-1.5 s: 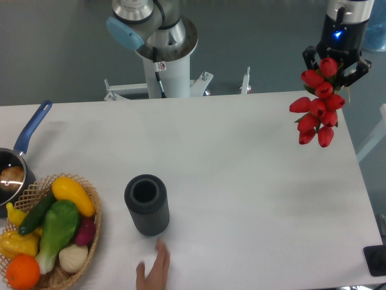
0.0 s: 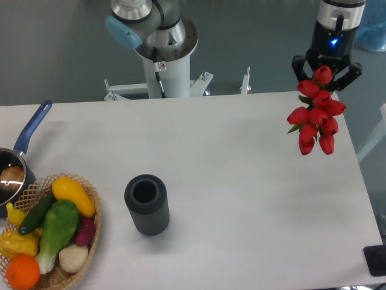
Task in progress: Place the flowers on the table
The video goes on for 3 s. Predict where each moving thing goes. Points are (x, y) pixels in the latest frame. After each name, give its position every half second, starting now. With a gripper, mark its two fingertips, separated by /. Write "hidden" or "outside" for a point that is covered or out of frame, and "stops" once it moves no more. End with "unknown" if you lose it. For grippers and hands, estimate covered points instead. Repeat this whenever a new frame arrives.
red tulip bouquet: (317, 108) (298, 136) (285, 155) (279, 166) (272, 176) (277, 187) (288, 197)
black robot gripper: (320, 85)/(328, 86) (301, 113)/(309, 114) (290, 132)/(298, 134) (284, 144)/(292, 147) (279, 157)/(287, 159) (271, 160)/(290, 166) (263, 156)/(300, 169)

